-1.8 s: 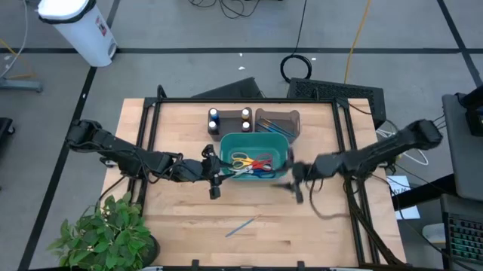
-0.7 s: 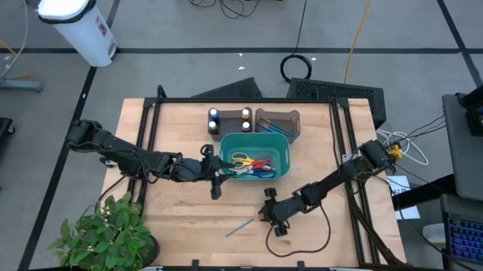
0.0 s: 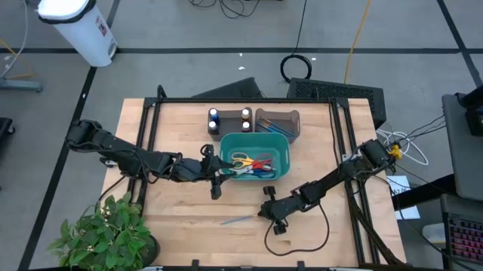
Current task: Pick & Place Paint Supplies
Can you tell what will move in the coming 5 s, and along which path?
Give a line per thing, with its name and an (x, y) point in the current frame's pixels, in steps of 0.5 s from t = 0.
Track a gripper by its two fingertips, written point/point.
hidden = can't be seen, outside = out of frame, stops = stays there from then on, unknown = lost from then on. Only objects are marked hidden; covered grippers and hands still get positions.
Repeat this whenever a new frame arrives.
light blue paintbrush: (240, 219) (242, 219) (244, 219) (248, 216) (249, 215) (249, 215) (247, 213) (243, 212) (242, 198) (247, 176) (254, 149)
robot's left gripper: (236, 166)/(237, 174) (236, 166)/(237, 174) (234, 167)/(235, 175) (214, 157)/(216, 164) (196, 152)/(198, 159) (192, 159)/(193, 166) stops
robot's right gripper: (262, 212)/(262, 211) (260, 212)/(260, 212) (261, 214)/(261, 214) (266, 211)/(266, 211) (265, 211)/(265, 211) (265, 211)/(265, 211) (265, 211)/(265, 211) (260, 207)/(260, 207) (258, 196)/(258, 196) (268, 173)/(268, 173) (274, 147)/(274, 147)

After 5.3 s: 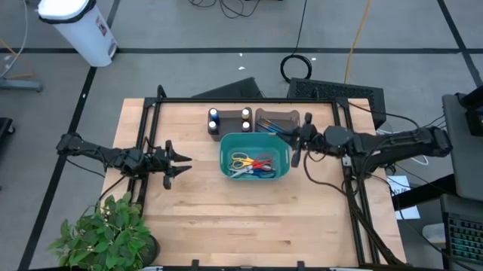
light blue paintbrush: (258, 133) (264, 119) (272, 116) (274, 120) (275, 122) (276, 125) stops
robot's right gripper: (277, 133)/(277, 133) (284, 119)/(284, 119) (292, 113)/(292, 113) (292, 120)/(292, 120) (291, 121)/(291, 121) (290, 124)/(293, 121) (291, 127)/(294, 122) (301, 135)/(302, 128) (309, 136)/(310, 130) (306, 137)/(308, 133) (302, 151)/(303, 144)

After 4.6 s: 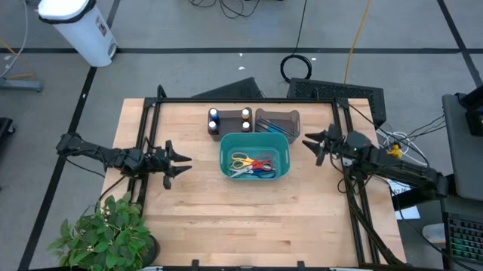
robot's right gripper: (304, 139)/(307, 134) (302, 155)/(302, 148) (305, 163)/(304, 155) (304, 161)/(304, 153) (302, 162)/(302, 154) (302, 167)/(302, 159) stops

